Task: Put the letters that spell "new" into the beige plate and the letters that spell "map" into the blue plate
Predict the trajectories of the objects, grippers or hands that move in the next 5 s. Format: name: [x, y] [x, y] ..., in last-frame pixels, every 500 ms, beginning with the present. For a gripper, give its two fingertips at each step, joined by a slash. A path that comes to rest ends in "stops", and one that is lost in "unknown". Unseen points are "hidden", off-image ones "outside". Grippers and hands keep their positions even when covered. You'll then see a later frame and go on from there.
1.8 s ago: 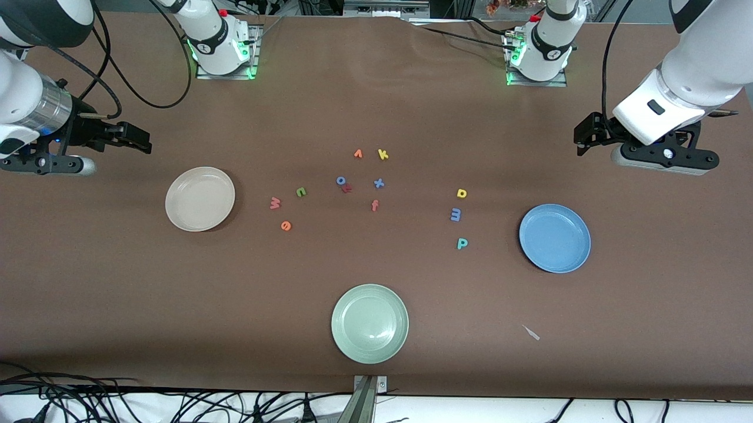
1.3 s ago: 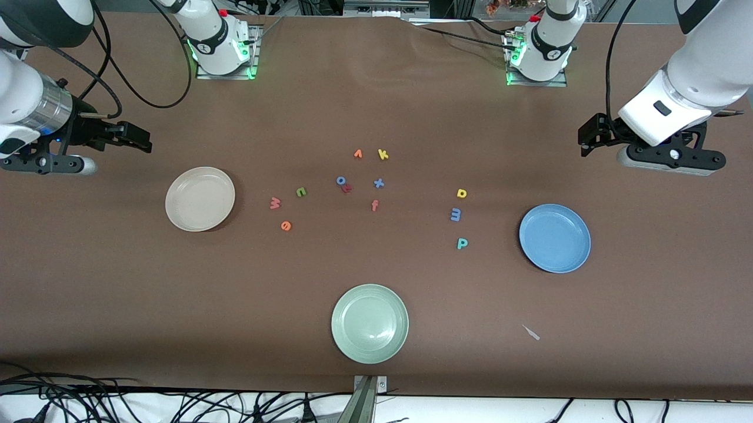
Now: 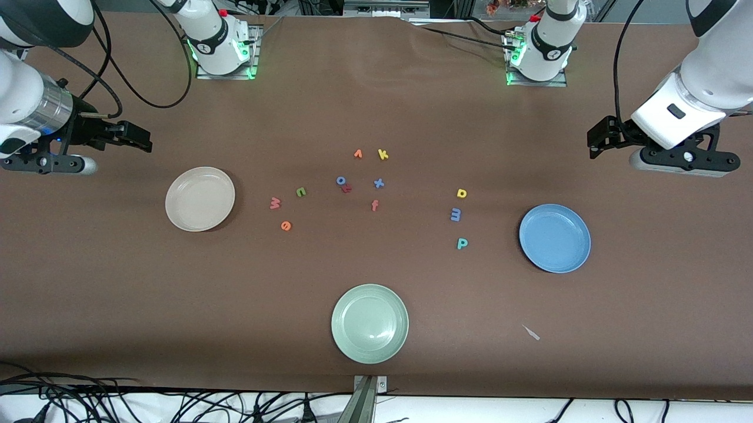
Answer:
robot's left gripper: [593, 154]/[642, 159] [593, 154]/[642, 159] [594, 154]/[643, 159] [606, 157]/[655, 160] [606, 157]/[655, 160] [606, 159]/[655, 162] [605, 163]/[654, 167] [605, 163]/[654, 167] [615, 165]/[664, 168] [616, 165]/[665, 168] [592, 157]/[642, 165]

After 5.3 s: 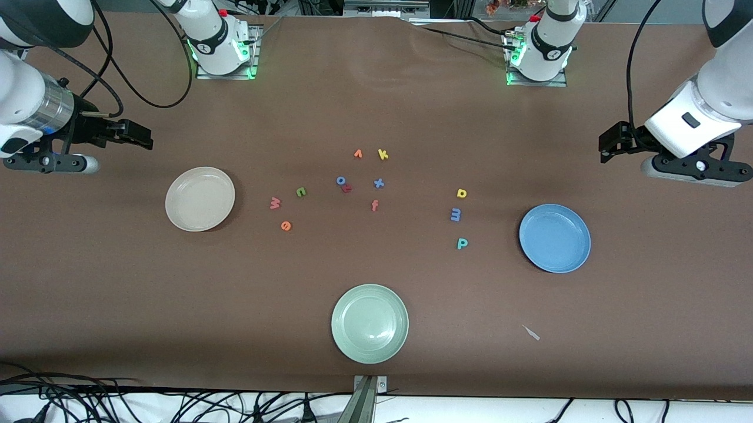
robot's left gripper: [603, 158]/[652, 165] [612, 159]/[659, 165] [611, 159]/[659, 165] [611, 159]/[659, 165] [611, 159]/[659, 165] [612, 159]/[659, 165] [612, 159]/[659, 165] [602, 167]/[647, 173] [535, 183]/[572, 194] [474, 205]/[506, 217] [442, 210]/[472, 218]
robot's right gripper: [108, 144]/[150, 146] [107, 145]/[150, 147] [108, 145]/[150, 147] [111, 146]/[153, 148] [117, 148]/[158, 149] [142, 152]/[184, 149] [177, 159]/[218, 156] [224, 177]/[261, 177] [244, 186]/[277, 188] [253, 191]/[285, 193] [259, 198]/[289, 202]

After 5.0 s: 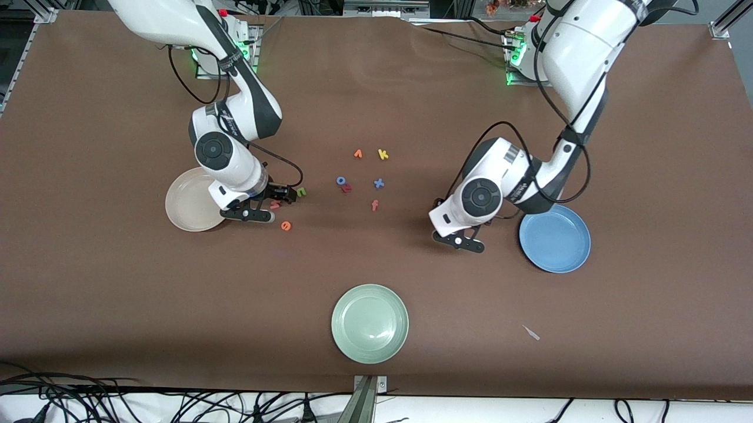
red letter w: [275, 203] [275, 203] [275, 203] [275, 203] [275, 203] [275, 203] hidden hidden hidden [220, 208] hidden
robot's left gripper: [444, 210]/[475, 218] [440, 211]/[467, 219] [451, 213]/[459, 215] [493, 218]/[502, 221] [546, 221]/[554, 225] [529, 215]/[554, 230] [504, 213]/[532, 232] [477, 219]/[504, 237] [450, 230]/[479, 243] stops
robot's right gripper: [259, 198]/[289, 201] [261, 202]/[290, 205] [264, 201]/[289, 204] [263, 202]/[286, 205] [266, 203]/[282, 205] [269, 204]/[278, 205] [268, 203]/[277, 204] [247, 198]/[256, 198] [217, 198]/[226, 198] [197, 199]/[219, 197] [217, 205]/[248, 205]

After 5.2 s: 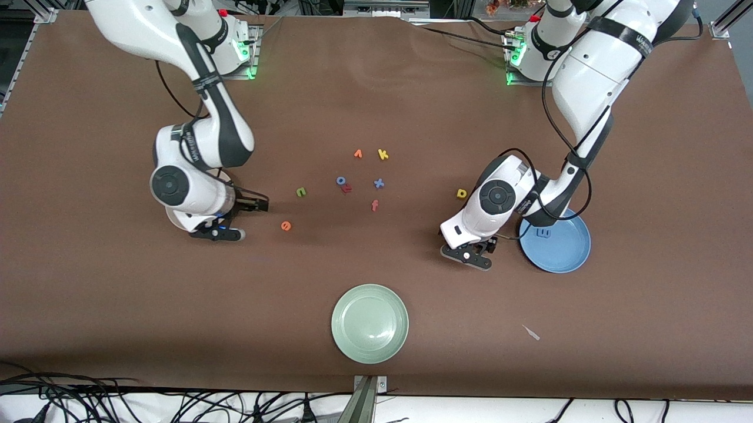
robot's left gripper: [447, 239]/[476, 249] [447, 241]/[476, 251] [459, 246]/[478, 252] [463, 248]/[472, 251] [463, 247]/[471, 249] [466, 240]/[475, 243] [515, 234]/[524, 238] [551, 232]/[563, 238] [536, 225]/[567, 242] [526, 224]/[556, 242] [524, 224]/[554, 242]
robot's right gripper: [232, 205]/[263, 208] [258, 212]/[287, 218] [268, 221]/[297, 227] [271, 223]/[300, 229] [276, 224]/[296, 229] [279, 225]/[295, 228] stops

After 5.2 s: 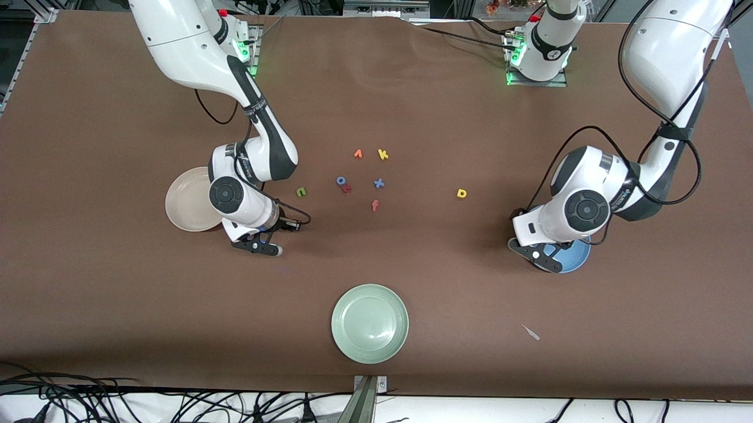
robot's left gripper: [519, 223]/[549, 240] [484, 212]/[516, 222] [459, 187]/[491, 195] [463, 173]/[498, 181] [474, 177]/[510, 184] [473, 177]/[510, 184] [460, 172]/[496, 178] [435, 182]/[466, 187] [442, 185]/[472, 190] [448, 188]/[476, 196] [451, 189]/[471, 195]
robot's right gripper: [283, 227]/[292, 228] [283, 226]/[292, 228] [279, 220]/[288, 221] [252, 213]/[262, 213] [214, 197]/[223, 195] [194, 196]/[217, 191] [200, 198]/[230, 188] [217, 196]/[246, 184] [234, 198]/[263, 184] [237, 200]/[267, 186] [256, 205]/[286, 194]

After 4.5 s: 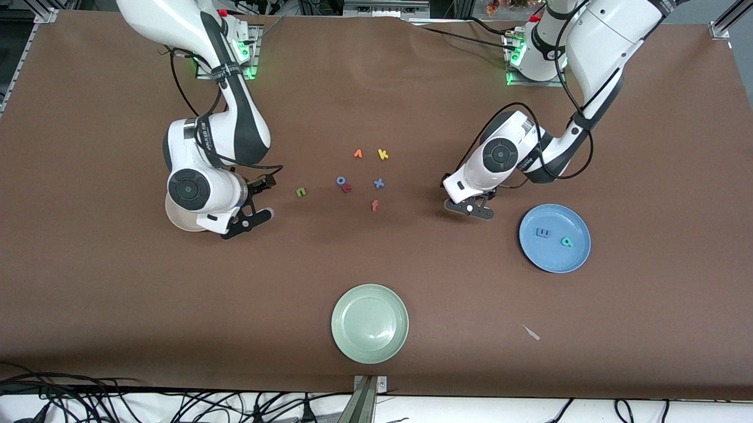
robot's left gripper: [448, 189]/[475, 196] [451, 189]/[471, 195] [458, 190]/[466, 192] [462, 192]/[471, 195] [491, 192]/[500, 195] [536, 201]/[544, 207] [541, 200]/[554, 213] [531, 195]/[554, 219] [527, 198]/[551, 224] [524, 197]/[551, 222] [502, 190]/[536, 208]
robot's right gripper: [237, 200]/[267, 186] [257, 205]/[287, 194] [277, 205]/[306, 196] [282, 199]/[310, 190] [284, 196]/[310, 189] [289, 194]/[310, 188] [294, 194]/[306, 191] [296, 194]/[304, 192] [288, 197]/[296, 195] [241, 193]/[249, 190] [218, 194]/[226, 192]

